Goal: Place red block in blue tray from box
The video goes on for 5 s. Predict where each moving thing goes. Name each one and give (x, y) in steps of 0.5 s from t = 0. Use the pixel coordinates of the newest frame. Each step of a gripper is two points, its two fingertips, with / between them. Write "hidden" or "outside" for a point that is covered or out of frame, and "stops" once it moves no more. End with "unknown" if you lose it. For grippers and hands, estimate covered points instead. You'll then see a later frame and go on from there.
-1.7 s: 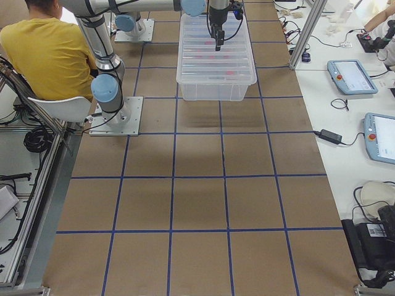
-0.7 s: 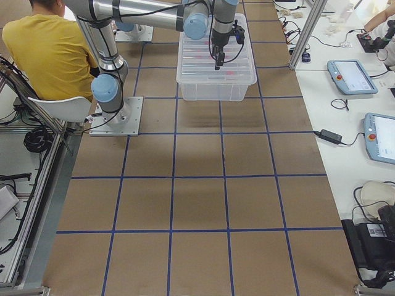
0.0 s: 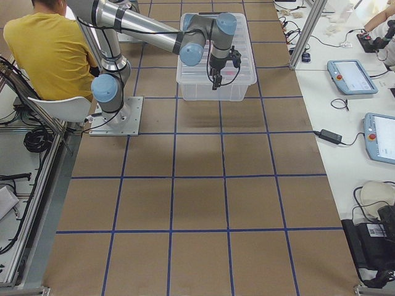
clear plastic box lid: (216, 47) (216, 49) (216, 51) (216, 54) (216, 57) (215, 60) (216, 62) (216, 64) (216, 66) stops
robot's left gripper: outside outside outside outside outside outside (216, 2)/(202, 3) (221, 14)/(207, 15) (220, 26)/(207, 25) (220, 34)/(207, 33) (220, 37)/(207, 36)
robot's right gripper: (211, 76)/(214, 89) (212, 81)/(214, 94) (213, 85)/(215, 99) (212, 91)/(216, 105) (212, 96)/(215, 110) (212, 99)/(216, 113) (212, 101)/(216, 116) (211, 106)/(216, 121) (213, 107)/(218, 121) stops

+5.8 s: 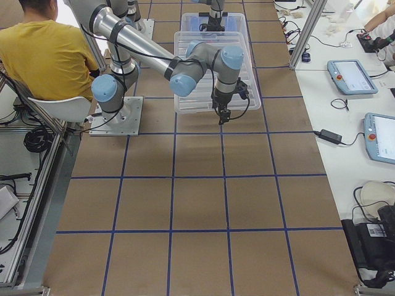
robot's left gripper: (217, 41)/(205, 39) (215, 43)/(203, 41) (214, 45)/(203, 43) (212, 44)/(208, 44) (219, 36)/(215, 36) (223, 15)/(219, 15) outside (215, 4)/(212, 5) (210, 14)/(209, 16) (211, 21)/(211, 23) (213, 15)/(214, 20)
robot's right gripper: (215, 109)/(221, 124) (214, 111)/(220, 126) (214, 111)/(220, 126) (213, 113)/(218, 128) (213, 113)/(218, 128) (213, 113)/(218, 128) (213, 112)/(217, 128) (215, 108)/(219, 123) (216, 111)/(221, 127) (213, 123)/(216, 140) (213, 119)/(214, 136)

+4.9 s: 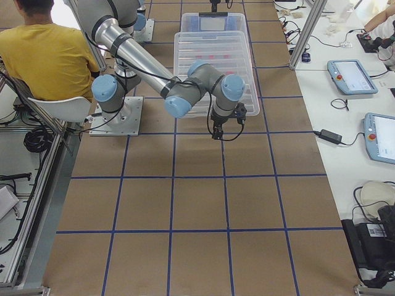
clear plastic box lid: (215, 72) (215, 68) (215, 65) (215, 63) (215, 61) (215, 59) (215, 57) (214, 55) (214, 53) (214, 51) (214, 50)
robot's left gripper: (213, 17)/(213, 22) (214, 1)/(215, 7) outside/(218, 1) outside outside outside stops
robot's right gripper: (213, 120)/(214, 137) (214, 116)/(214, 133) (215, 112)/(214, 129) (216, 107)/(213, 124) (212, 105)/(209, 121) (211, 101)/(206, 117) (207, 98)/(202, 113) (206, 95)/(200, 111) (208, 92)/(201, 108) (209, 87)/(202, 103) (209, 84)/(202, 99)

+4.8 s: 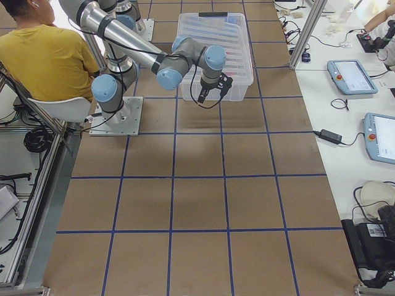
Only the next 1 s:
robot's right gripper: (209, 85)/(202, 100) (210, 83)/(203, 97) (219, 80)/(212, 96)

